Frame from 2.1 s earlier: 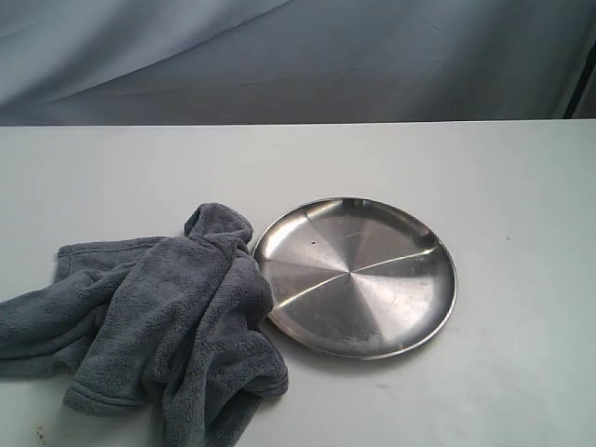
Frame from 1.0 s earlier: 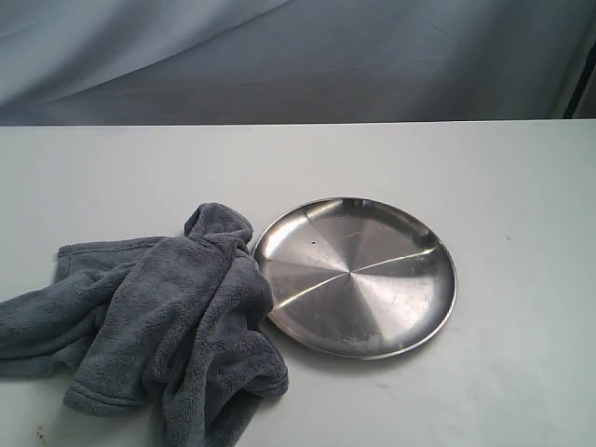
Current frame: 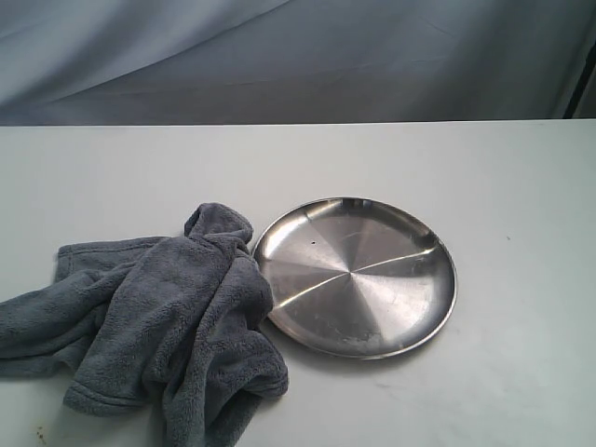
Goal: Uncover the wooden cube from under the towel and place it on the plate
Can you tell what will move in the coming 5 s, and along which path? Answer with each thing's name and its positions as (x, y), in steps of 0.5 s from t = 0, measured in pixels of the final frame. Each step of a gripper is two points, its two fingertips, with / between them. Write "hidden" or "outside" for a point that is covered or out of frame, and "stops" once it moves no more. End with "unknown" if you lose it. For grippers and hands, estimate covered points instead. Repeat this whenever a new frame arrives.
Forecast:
robot's right gripper: outside outside (451, 328)/(451, 328) (217, 370)/(217, 370) (136, 256)/(136, 256) (250, 178)/(250, 178) (324, 274)/(324, 274) (147, 365)/(147, 365) (149, 232)/(149, 232) (189, 209)/(189, 209) (227, 308)/(280, 270)

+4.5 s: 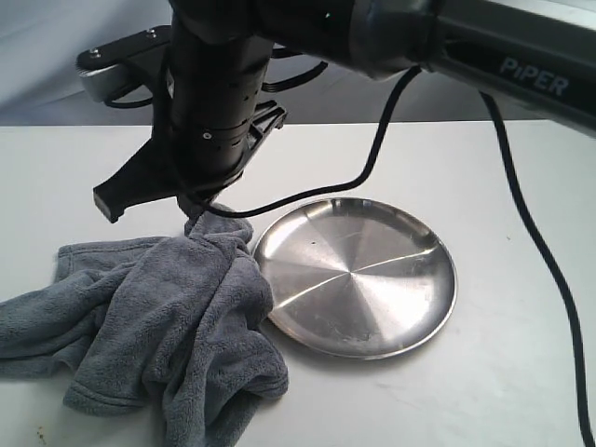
grey towel: (154, 321) (154, 321) (154, 322) (154, 323) (146, 318) (114, 307) (85, 281) (91, 262) (102, 282) (107, 283) (107, 283)
robot's right gripper: (189, 209)/(189, 209) (227, 308)/(280, 270) (203, 313)/(259, 290) (234, 315)/(237, 314) (212, 270)/(214, 269) (95, 232)/(98, 232) (26, 177)/(28, 176) (71, 167)/(72, 165) (51, 209)/(107, 173) (36, 166)/(125, 133) (142, 229)/(195, 210)

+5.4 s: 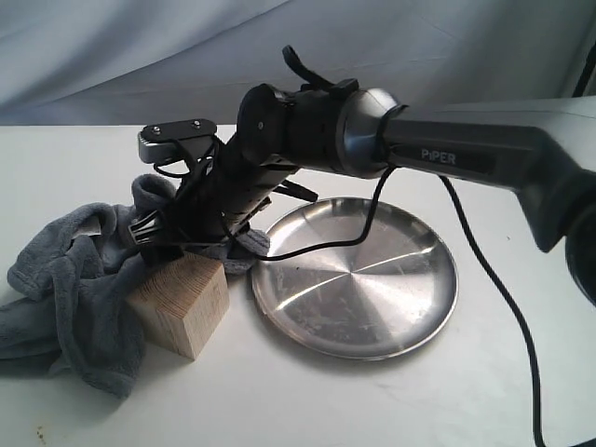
grey towel: (107, 283) (107, 283) (107, 283) (107, 281) (107, 281) (101, 272) (87, 268) (70, 285) stops
wooden cube: (178, 302) (178, 302) (178, 302) (178, 302) (178, 302) (181, 297) (185, 290) stops
robot's right gripper: (148, 259)/(199, 241) (159, 227)/(175, 223) (134, 202)/(135, 202) (149, 216)/(204, 208) (162, 233)/(196, 231) (175, 219)/(180, 218) (21, 148)/(27, 145) outside outside outside/(34, 245) (89, 284)/(129, 239)

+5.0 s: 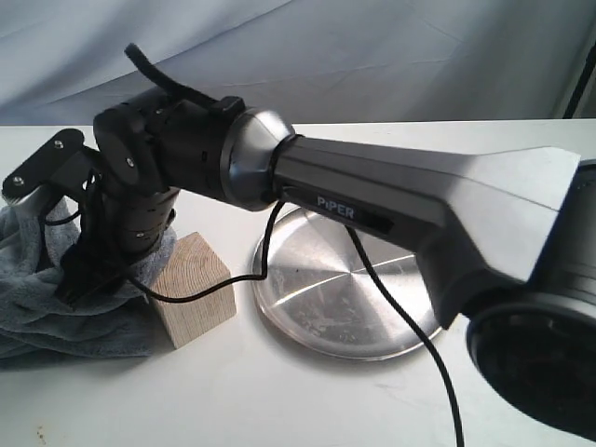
grey towel: (67, 284) (63, 281) (54, 287) (54, 288) (59, 289) (64, 291) stops
robot's right gripper: (89, 284)/(129, 239) (48, 228)/(50, 224) outside outside/(3, 290) (19, 300)/(83, 239) (100, 262)/(162, 211) (113, 269)/(201, 221) (129, 286)/(212, 240) (137, 301)/(218, 258) (145, 316)/(223, 272) (147, 320)/(225, 276)

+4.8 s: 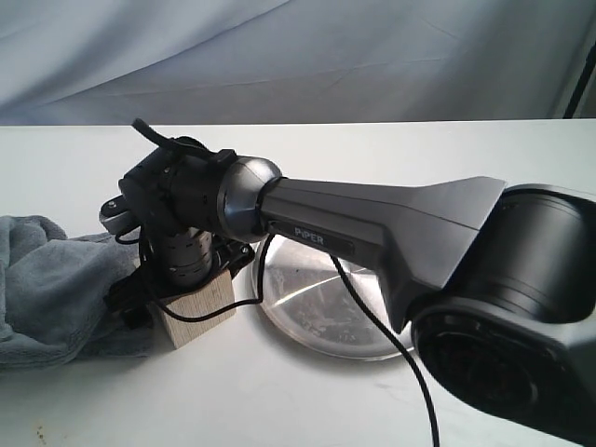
wooden cube: (185, 290) (188, 288) (196, 285) (194, 261) (207, 249) (227, 243) (260, 220) (338, 228) (370, 227) (358, 228) (354, 247)
robot's right gripper: (147, 320)/(225, 276) (157, 318)/(223, 279) (171, 313)/(231, 278) (164, 285)/(226, 248) (174, 281)/(237, 242) (194, 288)/(251, 243) (218, 212)/(281, 184) (310, 256)/(370, 230) (345, 256)/(401, 227) (323, 244)/(376, 220) (328, 271)/(378, 245)

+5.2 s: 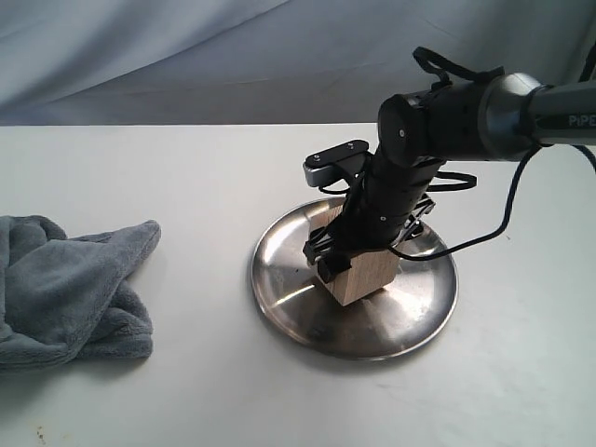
robot's right gripper: (327, 272)/(378, 247) (327, 271)/(377, 247) (322, 275)/(383, 246) (312, 232)/(371, 197) (303, 165)/(361, 139) (375, 174)/(378, 173) (505, 172)/(505, 172) (567, 219)/(567, 219) outside outside outside

